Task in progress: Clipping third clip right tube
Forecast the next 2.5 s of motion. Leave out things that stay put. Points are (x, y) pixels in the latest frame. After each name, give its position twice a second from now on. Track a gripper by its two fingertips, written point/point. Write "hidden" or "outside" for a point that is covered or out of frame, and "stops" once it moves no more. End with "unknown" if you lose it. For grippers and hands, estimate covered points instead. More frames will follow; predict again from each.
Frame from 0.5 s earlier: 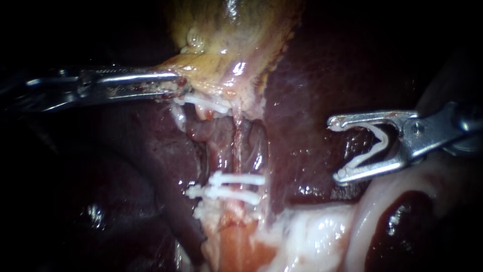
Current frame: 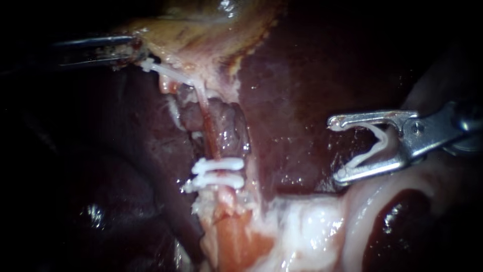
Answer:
white V-shaped surgical clip: (364, 147) (311, 134) (258, 121) (214, 121) (198, 118) (196, 119)
right gripper: (329, 122)/(335, 180) (281, 115)/(277, 162) (232, 107)/(220, 144) (189, 107)/(176, 144) (168, 104)/(158, 141) (165, 113)/(159, 138)

